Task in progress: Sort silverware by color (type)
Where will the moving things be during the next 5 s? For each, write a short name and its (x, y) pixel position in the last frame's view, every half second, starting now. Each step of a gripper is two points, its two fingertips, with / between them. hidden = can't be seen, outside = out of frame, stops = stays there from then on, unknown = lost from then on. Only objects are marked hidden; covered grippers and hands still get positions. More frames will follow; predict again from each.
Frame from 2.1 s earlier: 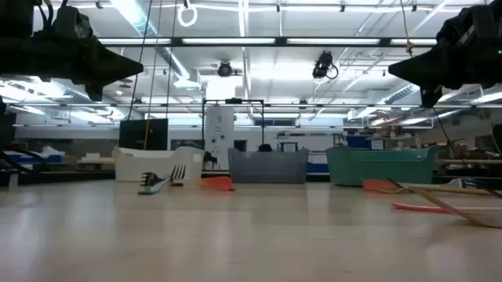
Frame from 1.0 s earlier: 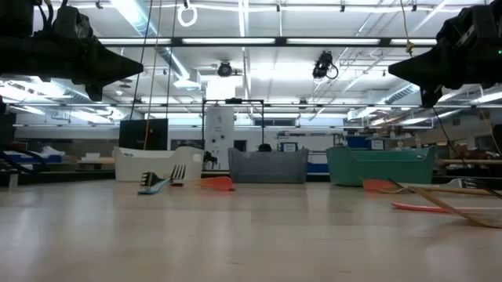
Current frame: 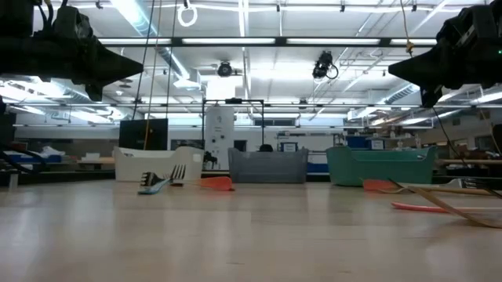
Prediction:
red spoon with wooden handle: (406, 187) (406, 187) (406, 187) (406, 187) (406, 187) (406, 187) (406, 187) (406, 187) (406, 187) (403, 187) (383, 166)
robot's left gripper: (143, 70)/(143, 69) (143, 67)/(143, 66) (143, 66)/(143, 65) (142, 57)/(142, 56) (148, 55)/(148, 54) (156, 71)/(155, 62) (158, 74)/(157, 66) (163, 75)/(163, 67) stops
robot's right gripper: (388, 70)/(388, 71) (388, 70)/(388, 71) (389, 48)/(389, 49) (383, 56)/(383, 57) (368, 76)/(368, 77) (351, 90)/(351, 91) (367, 121)/(367, 122) (418, 161)/(416, 161) (418, 185)/(416, 184) (408, 190)/(408, 190) (389, 168)/(389, 168)

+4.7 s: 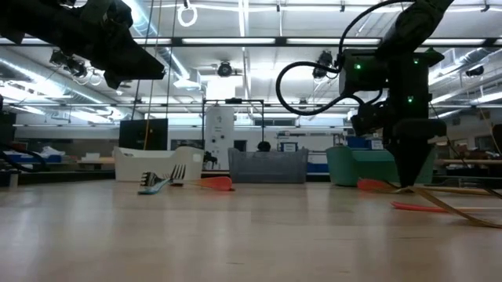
red spoon with wooden handle: (401, 187) (372, 151) (373, 135) hidden hidden hidden hidden hidden hidden hidden hidden
robot's left gripper: (163, 76)/(163, 69) (163, 77)/(163, 70) (162, 79)/(162, 73) (162, 79)/(162, 73) (160, 84)/(160, 78) stops
robot's right gripper: (407, 189)/(407, 189) (375, 152)/(375, 151) (379, 135)/(379, 135) (368, 139)/(368, 139) (368, 152)/(368, 152) (371, 168)/(371, 168) (371, 174)/(371, 174) (377, 179)/(376, 178) (374, 165)/(373, 163) (361, 136)/(361, 136) (364, 126)/(363, 128)

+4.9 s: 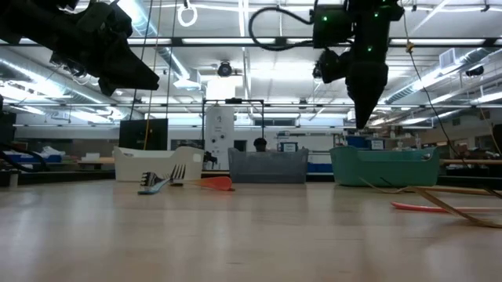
fork with blue handle: (457, 190) (457, 190) (457, 190) (457, 190) (457, 190) (431, 177) (384, 152) (332, 138) (280, 129) (262, 116) (253, 103)
robot's left gripper: (158, 87)/(158, 81) (158, 87)/(158, 80) (158, 87)/(158, 80) (156, 91)/(156, 84) (156, 91)/(156, 84) (168, 65)/(167, 58) (171, 83)/(171, 77) (163, 94)/(163, 89) (157, 95)/(153, 94) (192, 81)/(187, 86) (213, 66)/(210, 76)
robot's right gripper: (360, 128)/(360, 129) (394, 144)/(391, 145) (426, 165)/(423, 165) (444, 184)/(440, 183) (446, 196)/(444, 196) (421, 180)/(421, 180) (374, 149)/(374, 149) (311, 134)/(311, 134) (270, 125)/(270, 125) (251, 107)/(251, 107) (243, 97)/(244, 98)

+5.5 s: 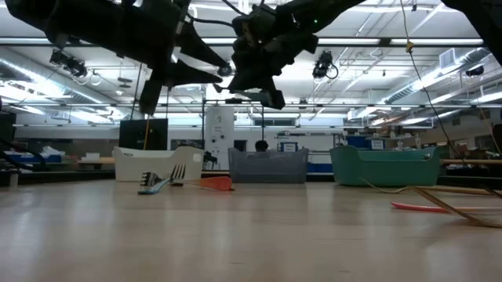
fork with blue handle: (244, 93) (239, 88) (238, 87) (234, 87) (226, 91) (216, 100) (200, 108) (186, 114) (180, 120) (186, 111) (196, 115)
robot's left gripper: (226, 66)/(223, 81) (233, 68)/(229, 82) (240, 74)/(236, 88) (238, 87)/(238, 88) (235, 95)/(235, 96) (223, 107)/(223, 108) (202, 112)/(202, 113) (192, 118)/(192, 118) (186, 125)/(186, 126) (195, 110)/(195, 111) (208, 113)/(208, 113)
robot's right gripper: (229, 85)/(229, 86) (223, 81)/(224, 82) (220, 77)/(220, 78) (221, 78)/(221, 79) (225, 74)/(229, 85) (250, 105)/(257, 113) (258, 111)/(263, 112) (259, 119)/(263, 120) (268, 116)/(271, 116) (300, 112)/(302, 113) (330, 110)/(332, 110)

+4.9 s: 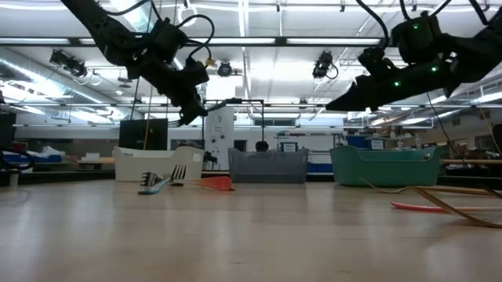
fork with blue handle: (197, 114) (194, 117) (179, 136) (165, 156) hidden hidden hidden hidden hidden hidden hidden
robot's left gripper: (207, 114)/(207, 114) (199, 119)/(199, 120) (186, 137)/(186, 138) (175, 165)/(175, 165) (171, 171)/(171, 172) (174, 152)/(175, 156) (190, 136)/(189, 141) (203, 133)/(195, 140) (188, 143)/(176, 148) (211, 131)/(204, 136) (215, 126)/(212, 131)
robot's right gripper: (326, 108)/(328, 108) (335, 115)/(337, 116) (334, 113)/(337, 113) (331, 110)/(334, 111) (330, 109)/(332, 110) (330, 109)/(332, 110) (331, 110)/(333, 111) (331, 111)/(333, 112) (331, 111)/(333, 112) (332, 117)/(335, 118) (337, 126)/(339, 126)

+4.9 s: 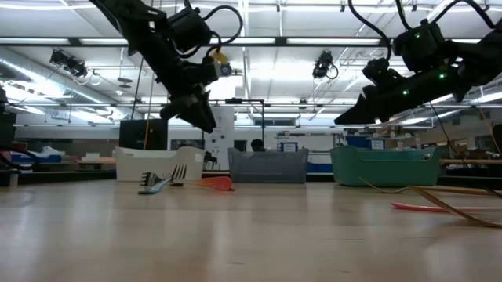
fork with blue handle: (163, 183) (163, 183) (163, 183) (163, 183) (163, 183) (163, 183) (164, 183) (161, 183) (167, 178) (178, 167) (181, 161)
robot's left gripper: (214, 127)/(212, 132) (215, 125)/(213, 131) (198, 141)/(192, 144) (169, 154)/(159, 155) (179, 166)/(163, 170) (174, 173)/(158, 176) (173, 183)/(159, 186) (162, 190)/(159, 190) (171, 183)/(169, 184) (179, 169)/(176, 169) (186, 148)/(184, 148)

